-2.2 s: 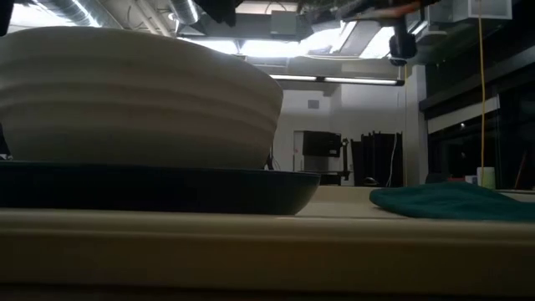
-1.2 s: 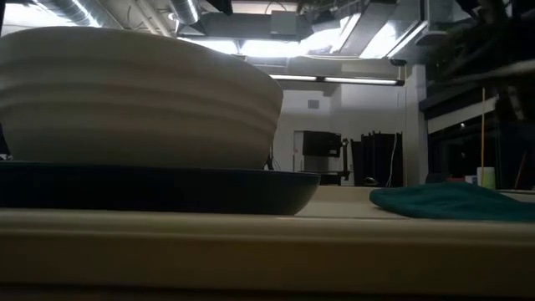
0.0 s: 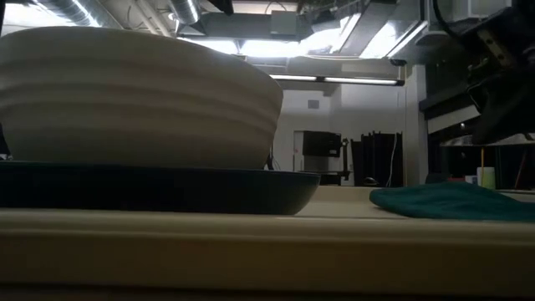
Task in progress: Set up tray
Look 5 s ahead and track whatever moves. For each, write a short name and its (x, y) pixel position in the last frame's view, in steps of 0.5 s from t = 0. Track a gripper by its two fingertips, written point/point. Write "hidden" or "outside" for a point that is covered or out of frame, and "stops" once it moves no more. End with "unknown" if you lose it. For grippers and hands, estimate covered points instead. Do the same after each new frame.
metal spoon with orange handle: (517, 140) (519, 156) (521, 164) (518, 163) (517, 187) (513, 201) (510, 210) stops
left gripper: (227, 13)/(232, 15) (227, 13)/(232, 15) (227, 13)/(232, 15) (227, 13)/(232, 16) (227, 13)/(232, 16) (227, 13)/(232, 16) (227, 13)/(232, 16) (229, 12)/(235, 15) (239, 9)/(244, 11) stops
right gripper: (474, 143)/(481, 141) (474, 158)/(481, 157) (481, 168)/(488, 166) (476, 166)/(474, 163) (474, 186)/(477, 183) (474, 193)/(481, 190) (471, 191)/(477, 188) (453, 166)/(458, 166) (445, 155)/(444, 169) (456, 185)/(447, 180) (472, 201)/(477, 197)

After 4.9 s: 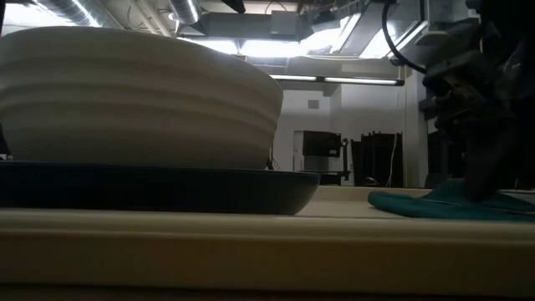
left gripper: (238, 12)/(244, 13) (238, 13)/(244, 14) (241, 11)/(246, 13) outside outside (142, 13)/(150, 14) outside outside outside outside outside
right gripper: (470, 200)/(475, 196) (480, 206)/(484, 201) (464, 169)/(456, 169) outside outside outside outside outside outside outside outside

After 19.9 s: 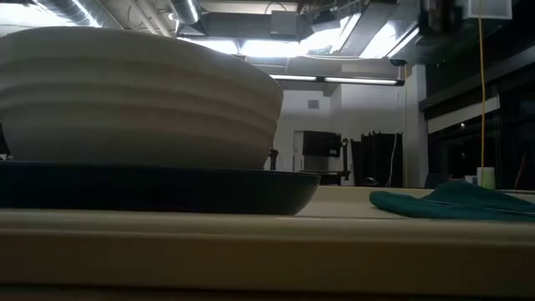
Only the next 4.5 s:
metal fork with orange handle: hidden (431, 29) (510, 147) (497, 173) (500, 176) (503, 178) (501, 172) (501, 168) (499, 183) (492, 190)
right gripper: outside (458, 43)/(476, 46) (470, 120)/(490, 115) (438, 136)/(453, 134) (440, 146)/(454, 143) (442, 156)/(454, 153) (437, 154)/(449, 151) (437, 152)/(448, 149) (434, 166)/(446, 163) (425, 172)/(437, 169)

